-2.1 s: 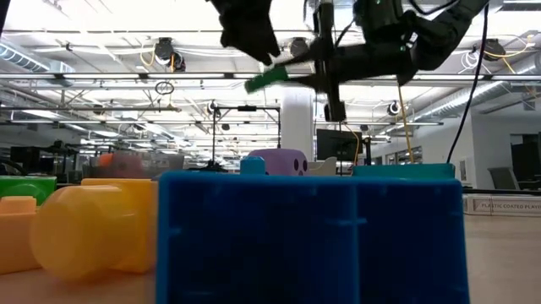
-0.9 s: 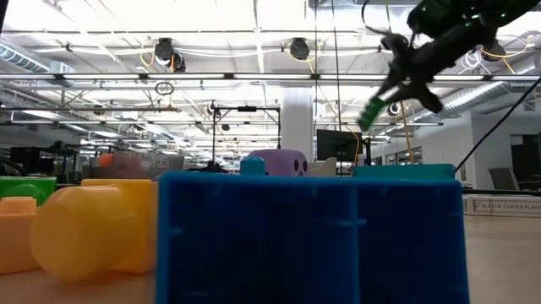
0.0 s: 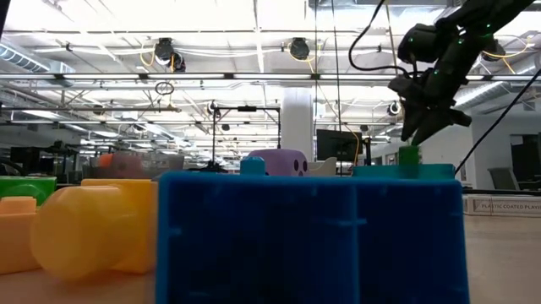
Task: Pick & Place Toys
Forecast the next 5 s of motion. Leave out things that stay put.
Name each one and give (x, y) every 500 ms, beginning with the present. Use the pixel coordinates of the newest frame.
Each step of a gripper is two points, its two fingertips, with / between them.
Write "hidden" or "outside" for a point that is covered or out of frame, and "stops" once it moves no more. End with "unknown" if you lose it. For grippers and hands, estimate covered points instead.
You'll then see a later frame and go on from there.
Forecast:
bright green block: (17, 194) (17, 194) (17, 194) (17, 194) (17, 194) (17, 194) (21, 194) (21, 194) (68, 167) (173, 184) hidden
robot's left gripper: outside (245, 0)/outside (219, 33)/(220, 13) (154, 79)/(153, 60) (57, 136)/(48, 124) (35, 176)/(24, 172) (28, 196)/(15, 195) (21, 198)/(15, 197) (84, 163)/(83, 158) (230, 64)/(230, 63) (242, 62)/(244, 54)
robot's right gripper: (403, 141)/(412, 145) (376, 118)/(388, 132) (340, 64)/(345, 85) (339, 62)/(344, 84) (340, 66)/(346, 87) (340, 66)/(346, 87) (340, 66)/(346, 87) (341, 67)/(346, 89) (341, 68)/(347, 89) (330, 30)/(330, 54) (330, 25)/(330, 50)

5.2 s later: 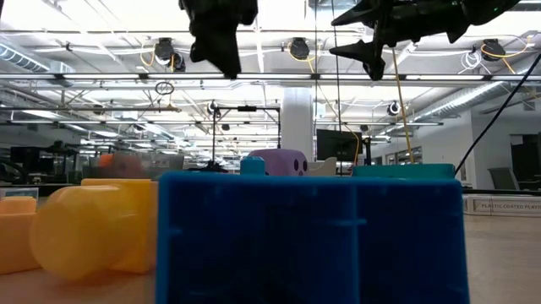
bright green block: hidden hidden hidden hidden hidden hidden hidden (294, 28) (298, 22) (309, 27) (326, 52)
robot's left gripper: (236, 81)/(240, 75) (231, 150)/(242, 147) (219, 186)/(233, 187) (223, 188)/(234, 190) (227, 189)/(232, 190) (219, 176)/(222, 175) (222, 149)/(224, 147) (280, 44)/(282, 35) (298, 17)/(300, 6) (301, 10)/outside (302, 14)/outside
robot's right gripper: (330, 25)/(330, 51) (332, 31)/(332, 56) (333, 36)/(333, 60) (332, 40)/(333, 63) (332, 40)/(333, 63) (332, 39)/(333, 63) (332, 39)/(333, 62) (305, 25)/(304, 49) (300, 9)/(298, 33) (301, 8)/(299, 23) (323, 42)/(324, 54)

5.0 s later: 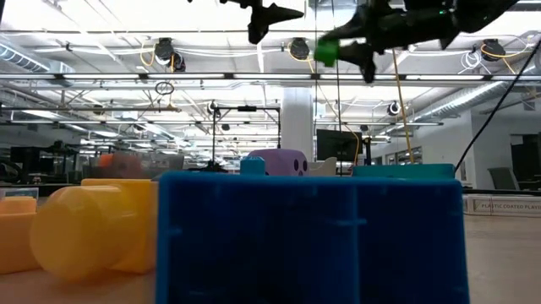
bright green block: (326, 52) (366, 105) (369, 131) (372, 158) (374, 174) stops
robot's left gripper: (302, 14)/outside outside outside outside outside outside outside (209, 9)/outside (91, 58)/(73, 37) (5, 124)/outside (19, 147)/outside
robot's right gripper: (323, 42)/(324, 54) (358, 97)/(363, 105) (381, 128)/(387, 133) (384, 134)/(395, 141) (359, 105)/(368, 121) (330, 46)/(332, 69) (327, 21)/(326, 49) (327, 12)/(326, 43) (322, 34)/(322, 63) (321, 38)/(321, 67) (320, 41)/(321, 69)

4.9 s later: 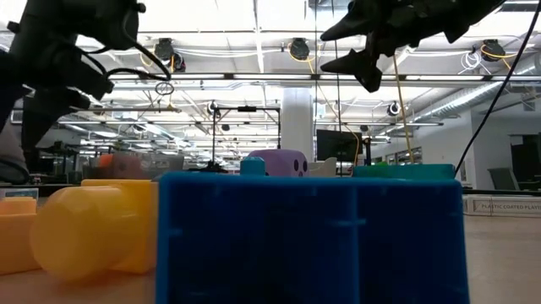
white and blue card box: (17, 198) (17, 198) (17, 198) (17, 198) (16, 198) (16, 197) (30, 197) (84, 194) (164, 189) stops
robot's left gripper: (18, 147)/outside (18, 146)/outside (18, 154)/outside (27, 155)/outside (28, 170)/outside (1, 185)/outside (23, 195)/outside (162, 179)/(161, 168) (170, 171)/(159, 168) (191, 165)/(156, 171) (194, 184)/(150, 191)
robot's right gripper: (320, 40)/(321, 68) (320, 42)/(321, 69) (323, 51)/(324, 77) (325, 54)/(326, 79) (326, 57)/(327, 82) (330, 63)/(331, 87) stops

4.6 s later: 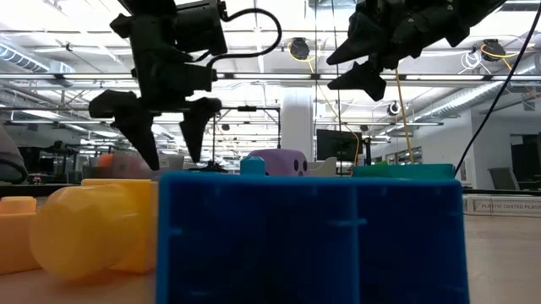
white and blue card box: (166, 189) (166, 189) (164, 187) (161, 182) (166, 177) (191, 161) (241, 106) (254, 124) (268, 141) (279, 155) hidden
robot's left gripper: (198, 163)/(159, 170) (195, 186)/(149, 193) (179, 190)/(130, 192) (174, 190)/(124, 189) (166, 188)/(138, 187) (187, 166)/(180, 165) (251, 100)/(248, 99) (279, 94)/(279, 93) (293, 134)/(293, 133) (295, 148)/(296, 146) (298, 134)/(303, 129)
robot's right gripper: (327, 64)/(328, 87) (327, 64)/(329, 87) (328, 65)/(329, 88) (328, 65)/(329, 87) (328, 65)/(329, 87) (328, 65)/(329, 87) (328, 65)/(329, 87) (332, 66)/(334, 87) (356, 92)/(359, 109) (358, 93)/(361, 110) (359, 95)/(362, 111)

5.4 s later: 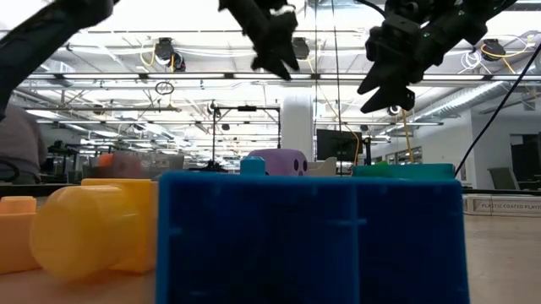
white and red card box: (507, 205) (507, 205) (507, 205) (507, 205) (507, 205) (507, 205) (507, 205) (507, 205) (503, 201) (484, 186) (465, 203)
robot's left gripper: (290, 78)/(298, 68) (308, 13)/outside outside outside outside outside outside outside outside stops
robot's right gripper: (358, 93)/(362, 111) (327, 32)/(330, 57) outside/(374, 21) outside/(418, 25) outside/(430, 38) (404, 13)/(392, 51) (478, 101)/(450, 118) (495, 139)/(471, 150) (525, 184)/(479, 188) (532, 219)/(484, 213) (517, 216)/(473, 208)

